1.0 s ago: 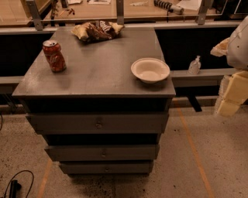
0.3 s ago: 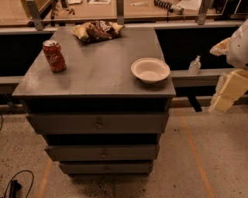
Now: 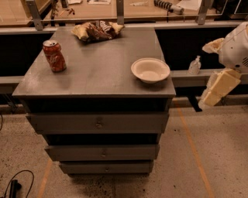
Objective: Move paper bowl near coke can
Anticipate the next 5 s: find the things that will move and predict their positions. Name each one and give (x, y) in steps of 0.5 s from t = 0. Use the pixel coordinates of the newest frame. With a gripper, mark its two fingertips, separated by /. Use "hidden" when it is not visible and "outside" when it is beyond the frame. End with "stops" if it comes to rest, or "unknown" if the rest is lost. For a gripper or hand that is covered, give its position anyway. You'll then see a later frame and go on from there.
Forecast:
white paper bowl: (150, 70) (150, 70) (150, 70) (150, 70) (150, 70) (150, 70) (150, 70) (150, 70) (148, 68) (140, 67) (127, 64)
robot gripper: (203, 48)/(201, 106) (191, 43)/(187, 103) (183, 44)/(179, 98) (178, 46)/(173, 93) (172, 49)/(168, 89) (167, 48)/(166, 91) (158, 50)/(161, 91) (153, 59)/(156, 85) (151, 70)/(152, 76) (144, 69)/(145, 76) (131, 63)/(132, 70)

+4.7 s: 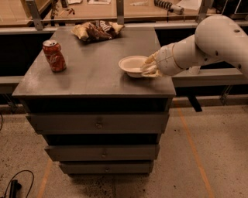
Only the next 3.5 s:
white paper bowl: (137, 67) (122, 63) (107, 61) (93, 60) (82, 62) (82, 64) (81, 66) (81, 67)
robot gripper: (141, 68)/(142, 75) (126, 61)/(128, 68) (112, 58)/(114, 65) (99, 58)/(102, 64) (88, 59)/(91, 65) (91, 48)/(102, 70) (94, 37)/(113, 75) (96, 29)/(121, 79)

